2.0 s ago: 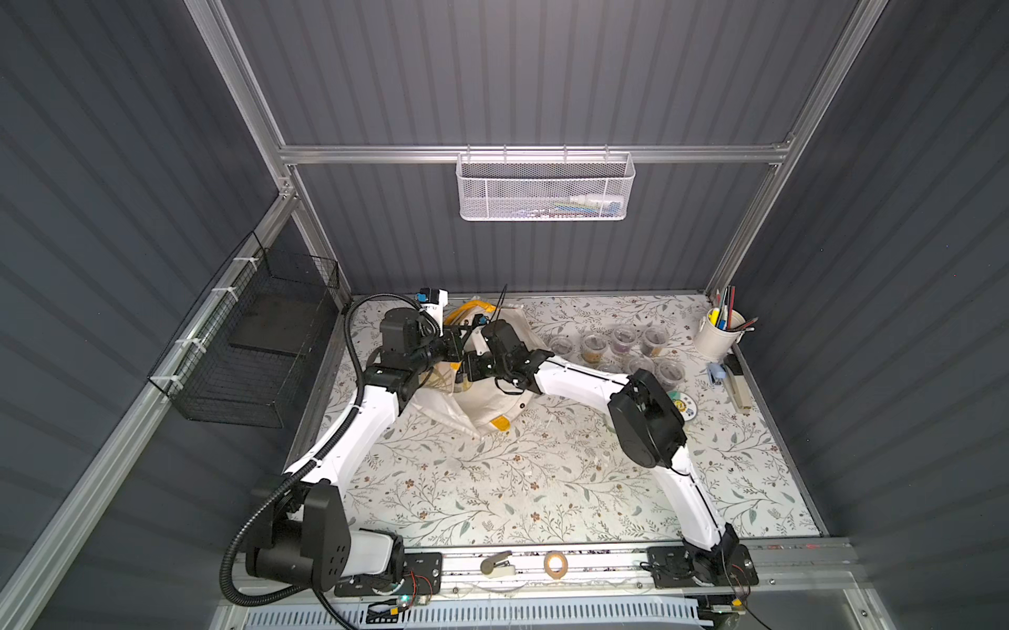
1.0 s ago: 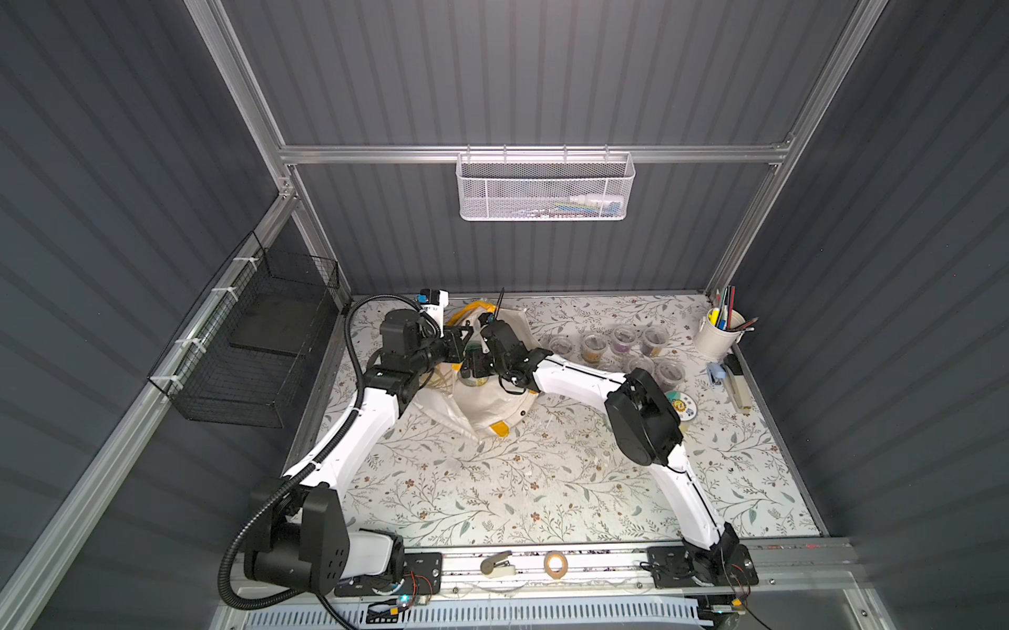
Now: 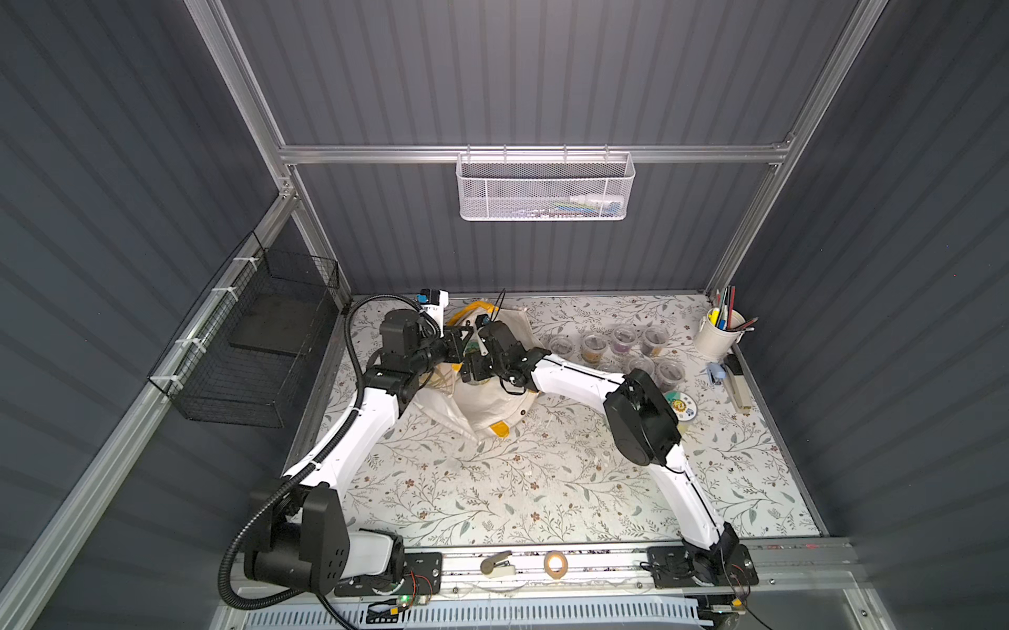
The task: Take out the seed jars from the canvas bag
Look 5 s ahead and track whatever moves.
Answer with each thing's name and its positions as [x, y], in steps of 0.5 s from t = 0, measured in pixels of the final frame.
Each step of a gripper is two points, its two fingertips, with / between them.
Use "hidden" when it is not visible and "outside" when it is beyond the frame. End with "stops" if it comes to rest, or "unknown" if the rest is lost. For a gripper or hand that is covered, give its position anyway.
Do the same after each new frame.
seed jar with yellow label: [475, 364] [473, 361] [475, 361] [481, 362] [520, 389] [557, 400] [580, 403] [586, 409] stops
robot's right gripper: [456, 366]/[488, 357] [457, 371]/[488, 360] [462, 377]/[488, 365] [468, 377]/[492, 360] [506, 407]/[529, 386] [556, 413]/[585, 398] [570, 411]/[601, 402] [569, 414]/[603, 405] [563, 397]/[596, 387] [542, 389]/[571, 375] [483, 389]/[507, 372]

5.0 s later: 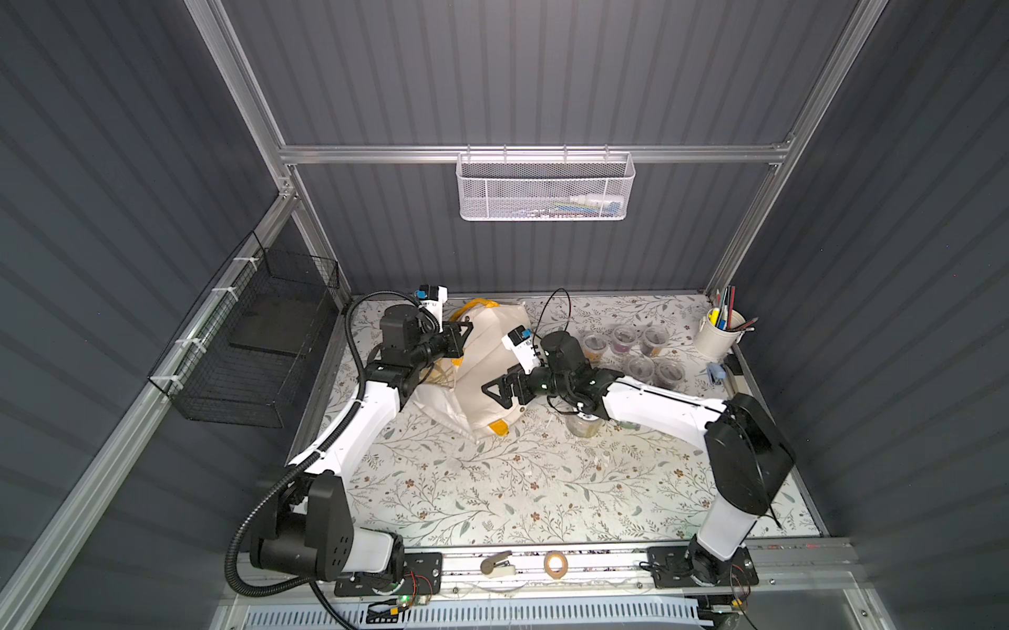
seed jar with red label: hidden hidden hidden hidden hidden hidden hidden [497, 398] [521, 406] [555, 421] [564, 431]
robot's right gripper: [483, 389]/[507, 372] [458, 390]/[483, 374] [451, 393]/[477, 377] [452, 392]/[479, 377] [455, 401]/[483, 386] [453, 400]/[480, 386] [461, 401]/[485, 388] [486, 403]/[510, 388] [526, 429]/[551, 413] [552, 439]/[580, 423] [551, 441]/[580, 425]

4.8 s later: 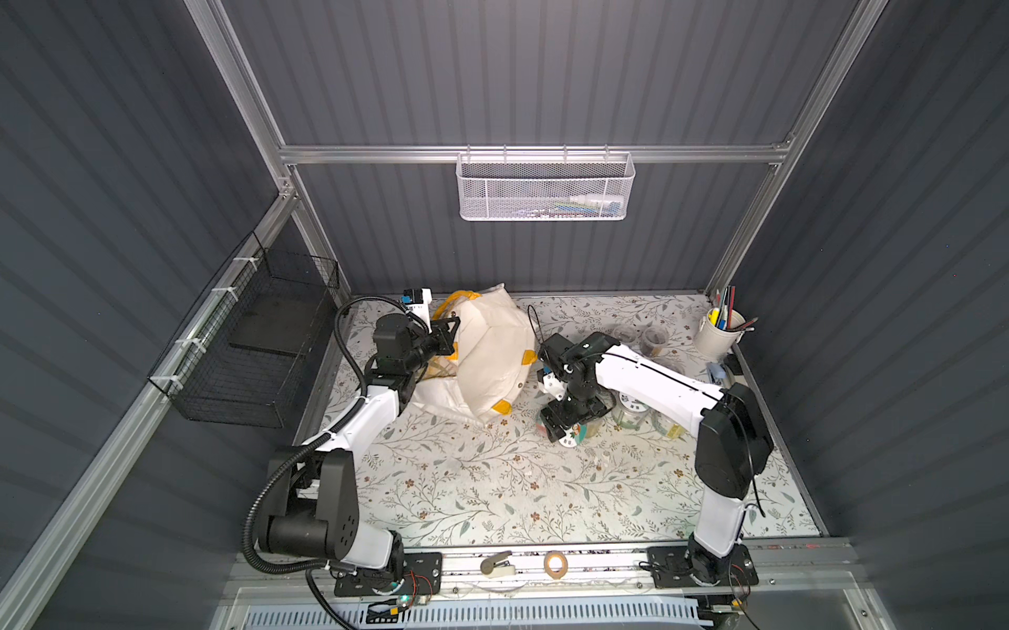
cream canvas bag with yellow handles: [476, 358] [476, 358] [476, 358] [476, 358] [475, 358] [469, 350] [465, 338] [464, 336] [465, 342] [465, 359] [465, 359]
seed jar with red label: [566, 428] [561, 435] [559, 437] [549, 428] [548, 406] stops
robot's left gripper: [456, 319]/[456, 319] [455, 319]/[456, 319] [456, 321]/[456, 321] [457, 321]/[458, 321] [457, 321]/[458, 321] [450, 309]/[451, 309] [442, 290]/[443, 289] [442, 291]/[443, 291] [435, 311]/[436, 310] [432, 328]/[433, 328] [432, 329]/[433, 328]
robot's right gripper: [552, 440]/[581, 423] [548, 436]/[579, 418] [546, 439]/[577, 420] [542, 438]/[570, 420] [536, 408]/[566, 392] [528, 374]/[562, 366] [516, 359]/[540, 361] [506, 353]/[516, 355] [503, 331]/[509, 333] [507, 331]/[522, 332] [505, 358]/[521, 360]

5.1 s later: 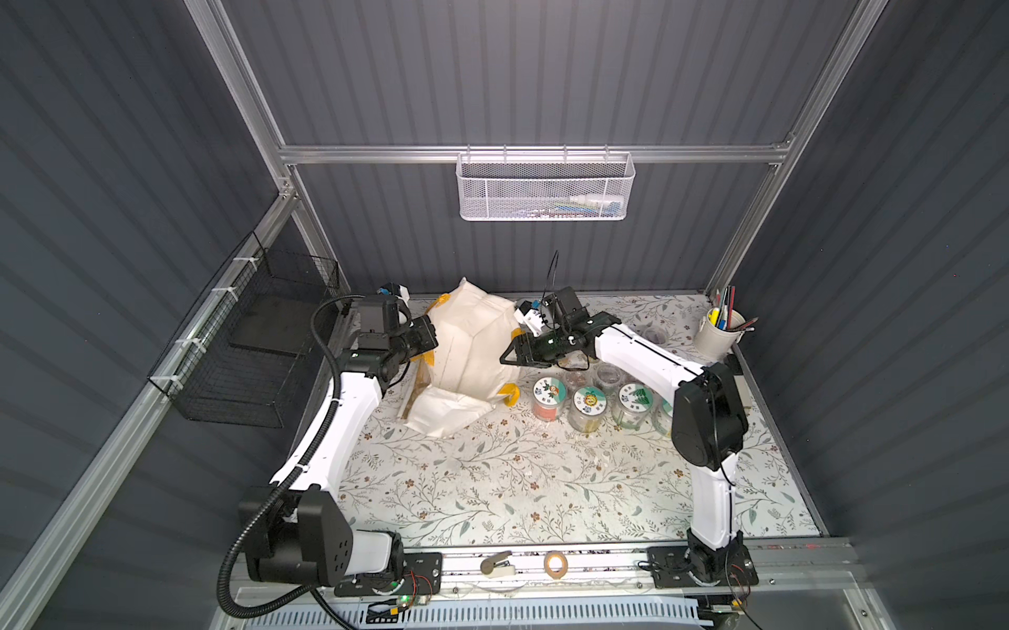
robot's left gripper: [432, 329]/[433, 328] [432, 329]/[432, 329] [434, 340]/[435, 340] [417, 350]/[451, 335] [361, 325]/[405, 308] [349, 371]/[390, 355] [377, 386]/[415, 379] stops
robot's right gripper: [500, 361]/[515, 363] [503, 368]/[505, 369] [517, 340]/[520, 341] [514, 341]/[536, 343] [585, 317]/[607, 324] [647, 334]/[673, 347] [664, 343]/[694, 356] [678, 352]/[712, 364] [674, 373]/[713, 385] [668, 369]/[707, 379] [668, 368]/[707, 378]

